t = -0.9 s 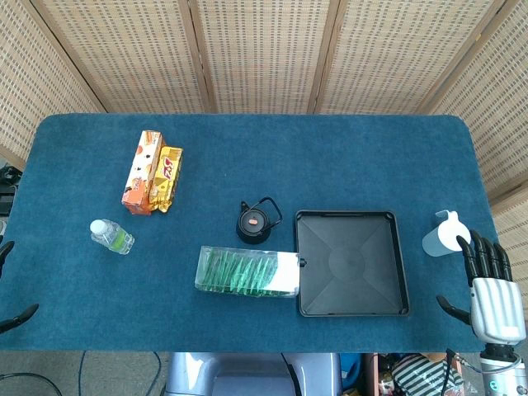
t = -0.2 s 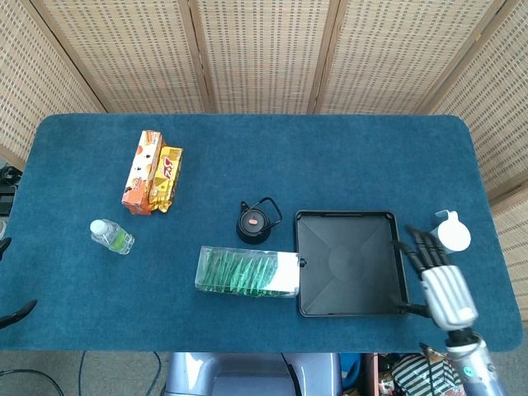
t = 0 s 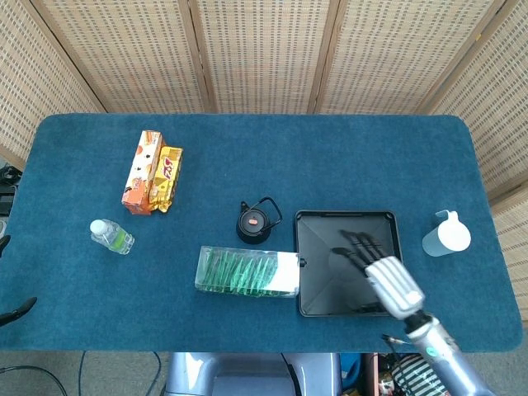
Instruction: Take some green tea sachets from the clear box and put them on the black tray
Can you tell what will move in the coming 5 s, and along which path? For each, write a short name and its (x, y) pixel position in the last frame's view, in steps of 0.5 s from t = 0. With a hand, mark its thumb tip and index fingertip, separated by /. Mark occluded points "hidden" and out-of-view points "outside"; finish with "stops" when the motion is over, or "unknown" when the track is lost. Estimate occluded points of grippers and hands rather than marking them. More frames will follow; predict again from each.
clear plastic box with hinged lid: (248, 271) (248, 271) (248, 271) (246, 270) (245, 267) (245, 261) (247, 251) stops
left robot hand: (36, 298)/(10, 236) (39, 295)/(15, 233) (40, 293)/(16, 231) (39, 293)/(14, 231) (38, 292)/(13, 230) (36, 290)/(10, 229) (35, 289)/(10, 227) (38, 290)/(12, 227) (40, 290)/(15, 228) (42, 291)/(19, 229) (42, 291)/(20, 229)
right robot hand: (353, 310)/(332, 250) (290, 307)/(260, 258) (267, 303)/(240, 259) (264, 291)/(241, 254) (263, 272)/(243, 240) (271, 240)/(255, 200) (281, 228)/(271, 195) (270, 249)/(248, 217) (266, 281)/(244, 253) (272, 280)/(252, 257) (273, 280)/(255, 258)

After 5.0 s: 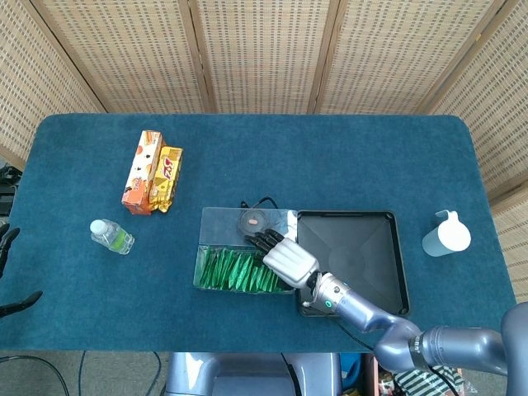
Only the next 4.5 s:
small bunch of green tea sachets: (262, 271) (261, 271) (261, 271) (261, 271) (261, 271) (262, 267) (280, 251) (320, 260) (351, 278) (342, 271)
right robot hand: (273, 280)/(255, 258) (263, 273)/(250, 255) (265, 271)/(256, 259) (266, 271)/(258, 260) (266, 271)/(258, 260) (264, 258)/(258, 249) (290, 241)/(283, 229) (333, 252)/(326, 240) (361, 271)/(353, 258) (372, 276)/(345, 225)

